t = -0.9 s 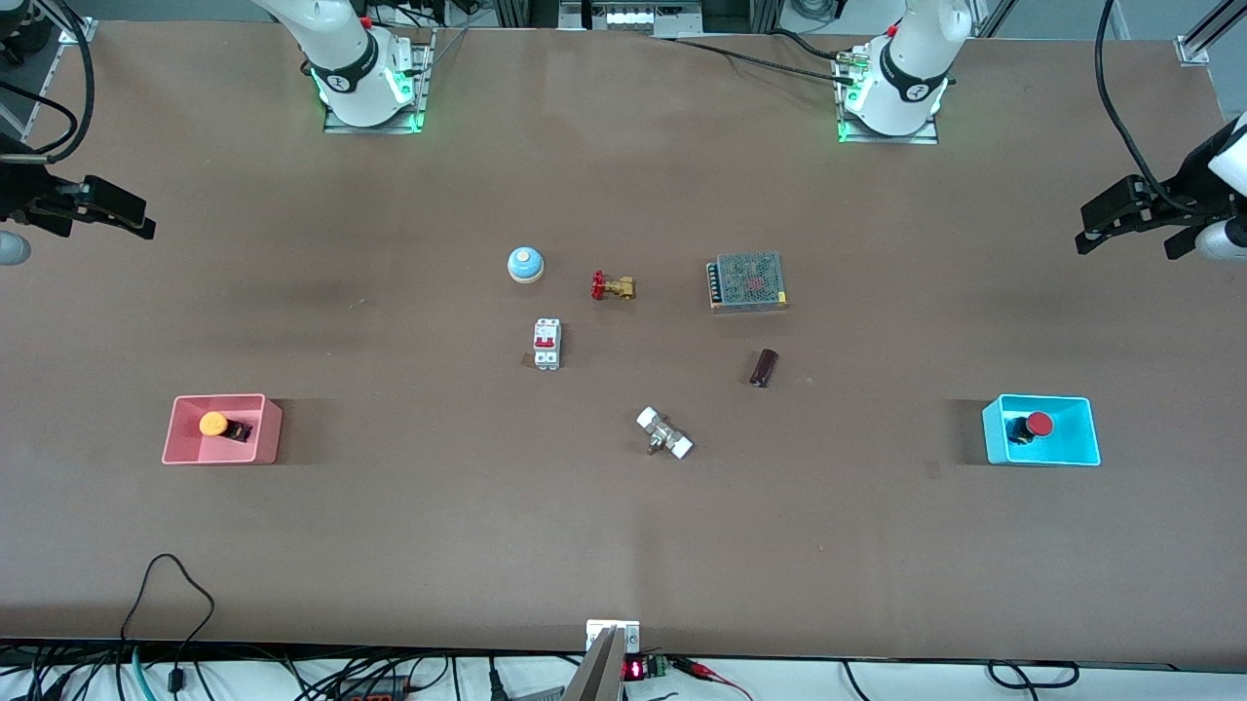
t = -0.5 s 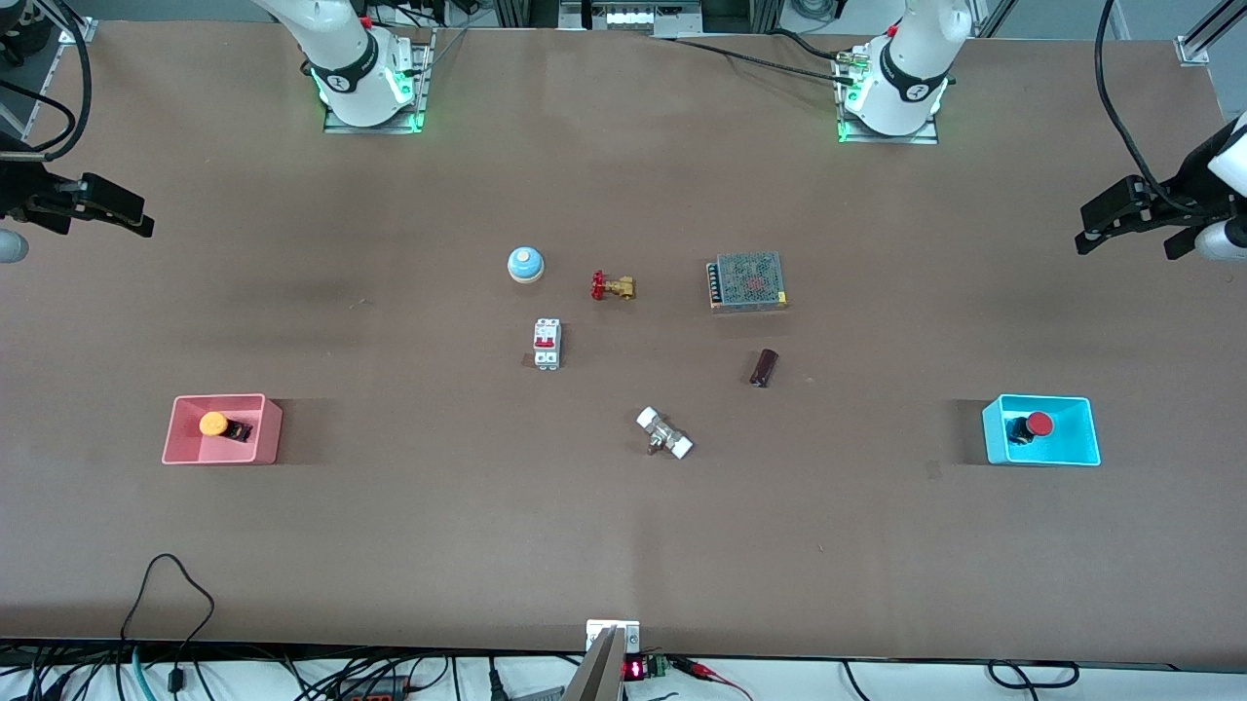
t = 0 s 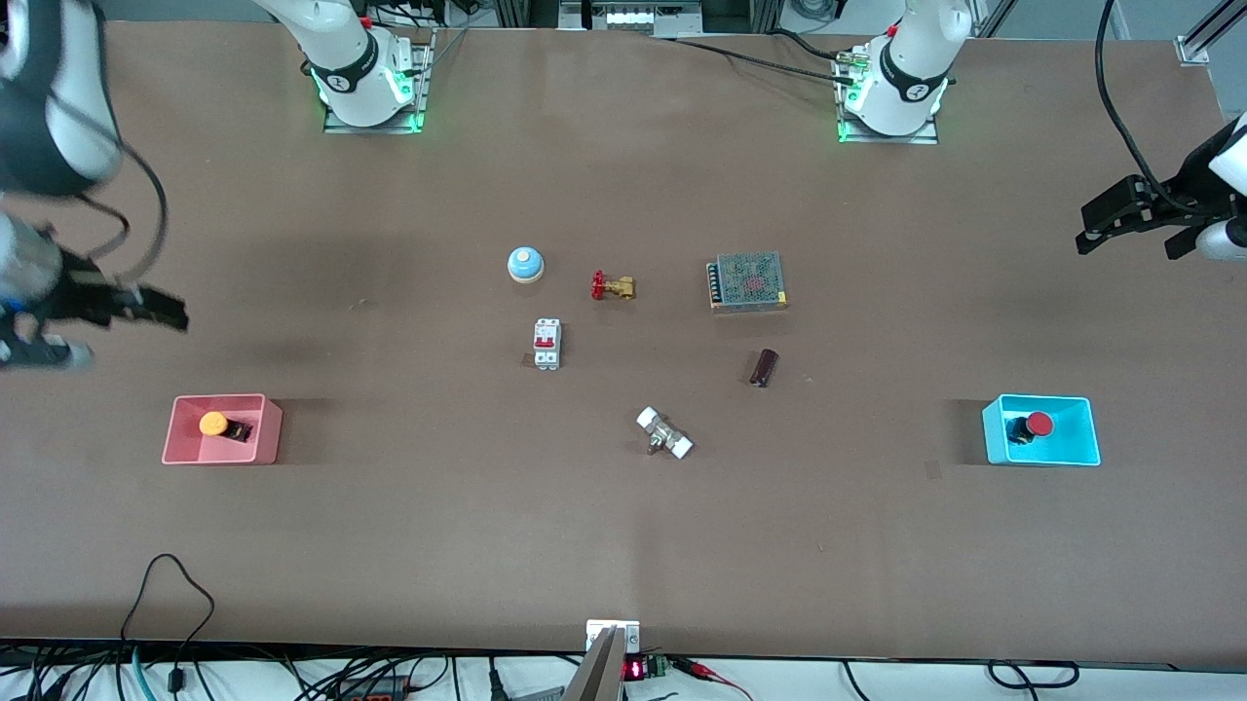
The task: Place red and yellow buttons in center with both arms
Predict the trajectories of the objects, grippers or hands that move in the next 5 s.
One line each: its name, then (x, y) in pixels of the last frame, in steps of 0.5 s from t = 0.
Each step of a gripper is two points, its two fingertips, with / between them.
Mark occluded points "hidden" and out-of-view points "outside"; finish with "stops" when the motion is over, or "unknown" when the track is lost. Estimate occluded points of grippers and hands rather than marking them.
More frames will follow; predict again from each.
yellow push button: (222, 426) (222, 426) (222, 426) (222, 426) (222, 426) (222, 426) (222, 426) (221, 427) (214, 430) (210, 431) (302, 422)
red push button: (1031, 426) (1031, 426) (1031, 426) (1031, 426) (1031, 426) (1031, 426) (1031, 426) (1033, 427) (1046, 432) (1064, 425) (982, 414)
robot's left gripper: (1081, 247)/(1163, 252) (1089, 256)/(1170, 259) (1096, 335)/(1169, 332) (1044, 396)/(1107, 395) (1023, 415)/(1080, 417) (1022, 424)/(1079, 427) (1016, 421)/(1063, 424) (1023, 421)/(1052, 423) (1036, 428)/(1061, 429) (1060, 417)/(1088, 418) (998, 406)/(1026, 405)
robot's right gripper: (109, 319)/(179, 322) (150, 404)/(209, 406) (174, 419)/(231, 420) (189, 424)/(244, 426) (190, 424)/(244, 425) (193, 424)/(245, 425) (195, 424)/(241, 425) (207, 425)/(234, 425) (204, 431)/(227, 431) (193, 429)/(218, 428) (312, 424)/(337, 422)

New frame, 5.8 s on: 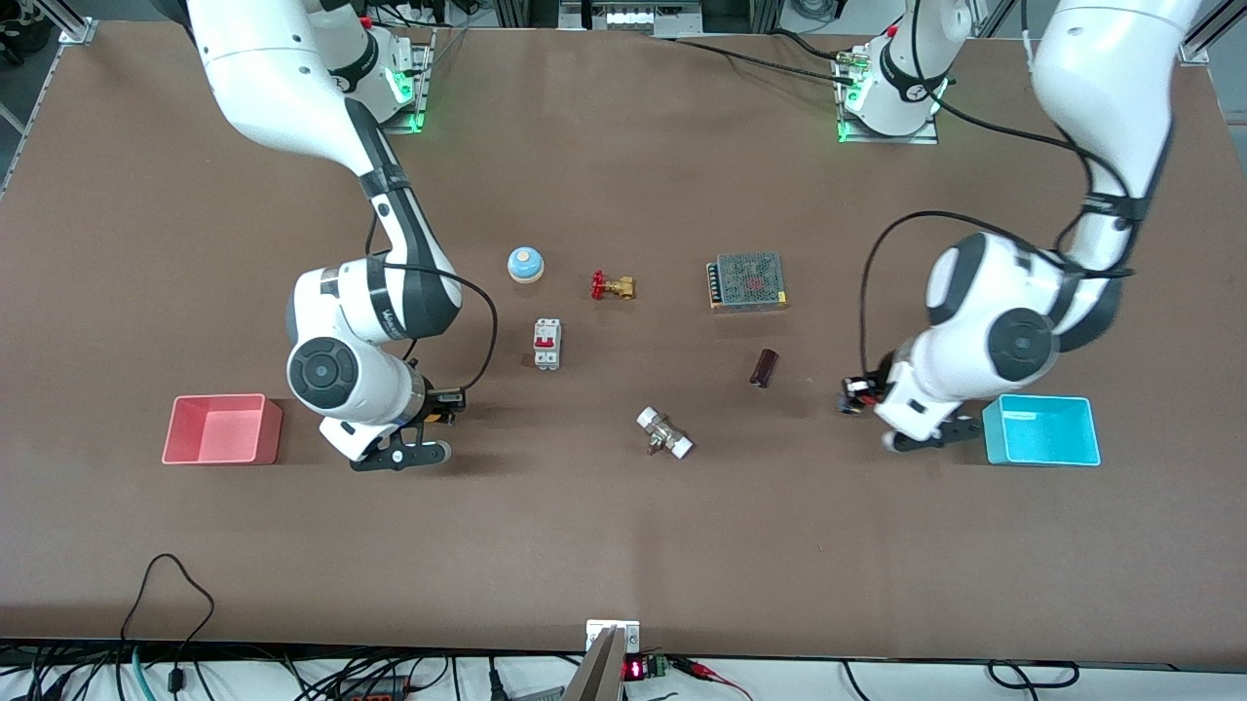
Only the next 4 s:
red push button: (859, 397) (847, 393) (834, 389) stops
robot's left gripper: (848, 390)/(872, 386) (821, 380)/(844, 376) (819, 382)/(844, 377) (835, 406)/(887, 393) (884, 399)/(940, 383) (930, 382)/(992, 367) (994, 343)/(1065, 335) (1055, 289)/(1131, 282) (1066, 264)/(1144, 260)
robot's right gripper: (424, 411)/(447, 409) (441, 409)/(464, 407) (450, 403)/(483, 399) (391, 418)/(449, 416) (274, 373)/(342, 376) (138, 334)/(205, 343) (66, 281)/(140, 287) (69, 265)/(145, 268) (67, 260)/(143, 262)

